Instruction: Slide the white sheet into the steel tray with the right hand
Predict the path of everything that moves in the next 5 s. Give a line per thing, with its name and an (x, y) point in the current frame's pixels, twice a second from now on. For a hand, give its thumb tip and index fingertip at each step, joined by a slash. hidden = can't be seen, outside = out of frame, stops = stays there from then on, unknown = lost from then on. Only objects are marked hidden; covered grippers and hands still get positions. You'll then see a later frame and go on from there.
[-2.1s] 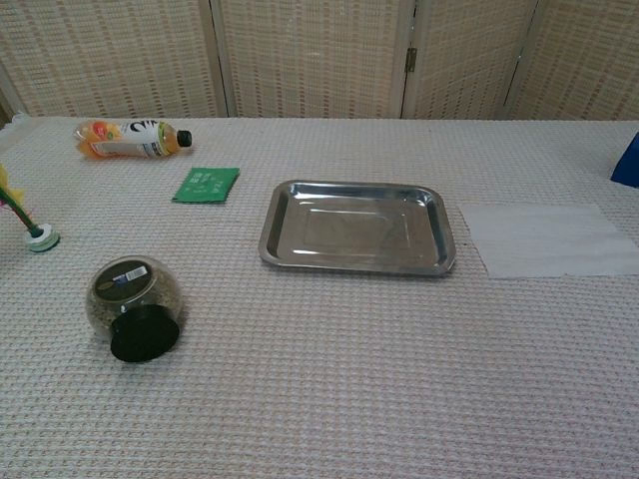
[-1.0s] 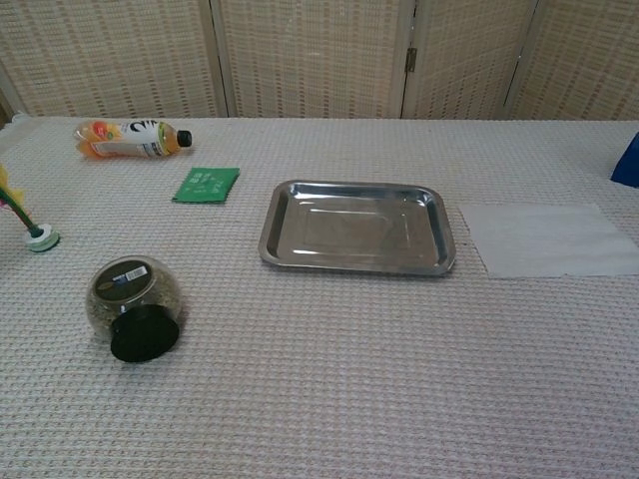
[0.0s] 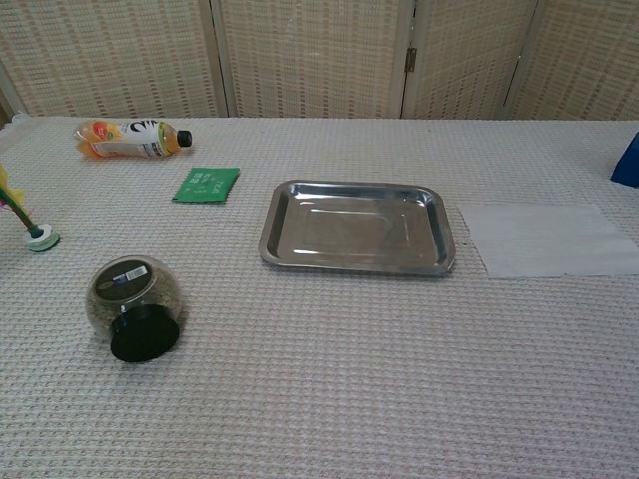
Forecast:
white paper sheet: (552, 239) (552, 239) (552, 239) (551, 239) (547, 239) (547, 239) (542, 237) (529, 238) (522, 240) stops
right robot hand: outside (637, 273)/(630, 207) (637, 271)/(616, 203) (637, 273)/(600, 206) (637, 272)/(606, 205) (637, 264)/(619, 197) (637, 271)/(593, 203) (621, 280)/(563, 214) (610, 286)/(550, 224) (608, 286)/(550, 229) (585, 286)/(540, 248)

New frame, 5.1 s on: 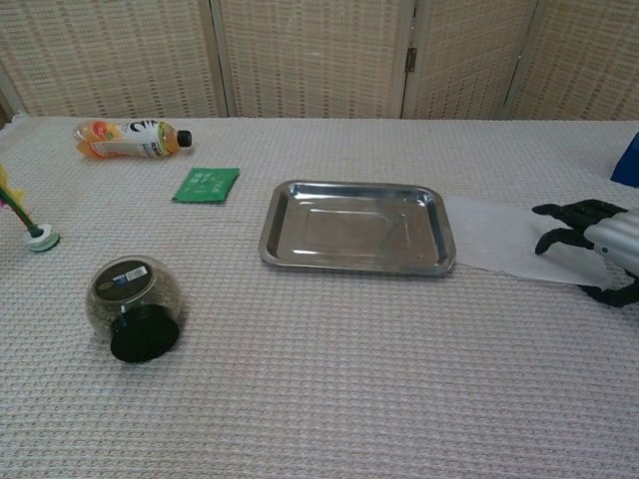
white paper sheet: (523, 242) (535, 242) (543, 229) (539, 184) (490, 179) (415, 213) (403, 232) (385, 235) (369, 231) (363, 224) (364, 218)
right robot hand: (579, 285)/(537, 252) (570, 277)/(562, 264) (579, 256)/(581, 242) (584, 207)/(588, 190) (539, 200)/(542, 184) (464, 230)/(463, 215) (455, 254)/(457, 242) (440, 253)/(439, 241) (426, 246)/(423, 235) (418, 243)/(417, 233) (418, 238)/(416, 228)

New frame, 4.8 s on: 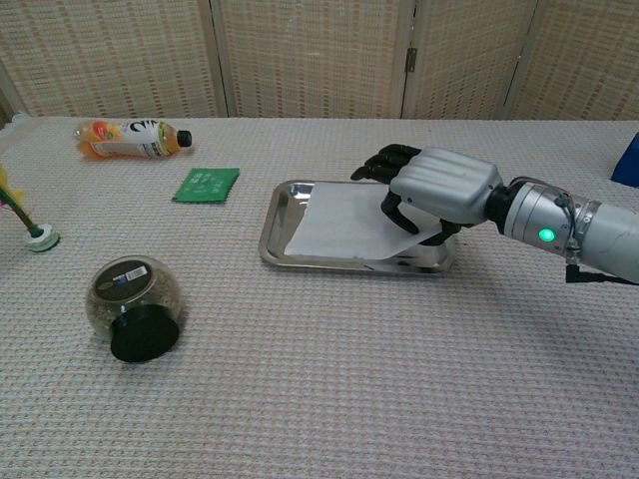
white paper sheet: (363, 222) (364, 213) (362, 208) (359, 210) (359, 220) (359, 220) (359, 220) (359, 220) (359, 220) (355, 222) (354, 229)
right robot hand: (418, 243)/(416, 233) (417, 233)/(403, 213) (415, 235)/(349, 175) (418, 242)/(343, 177) (439, 239)/(368, 162) (408, 251)/(356, 180) (380, 237)/(348, 186) (348, 235)/(326, 188) (335, 238)/(321, 196) (329, 250)/(315, 210) (332, 262)/(313, 225)

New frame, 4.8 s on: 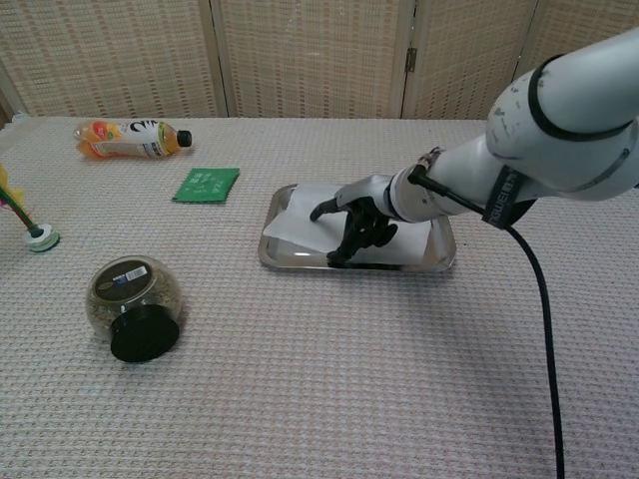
white paper sheet: (351, 225) (357, 237) (355, 236) (355, 236) (355, 236) (357, 233) (353, 231) (349, 231) (349, 231) (353, 230) (355, 230)
right robot hand: (327, 256)/(312, 220) (338, 270)/(315, 234) (333, 242)/(307, 199) (416, 250)/(378, 209) (439, 278)/(400, 238) (437, 273)/(401, 233) (427, 268)/(392, 230) (427, 260)/(392, 222) (435, 266)/(398, 230) (441, 272)/(403, 236) (439, 254)/(402, 215)

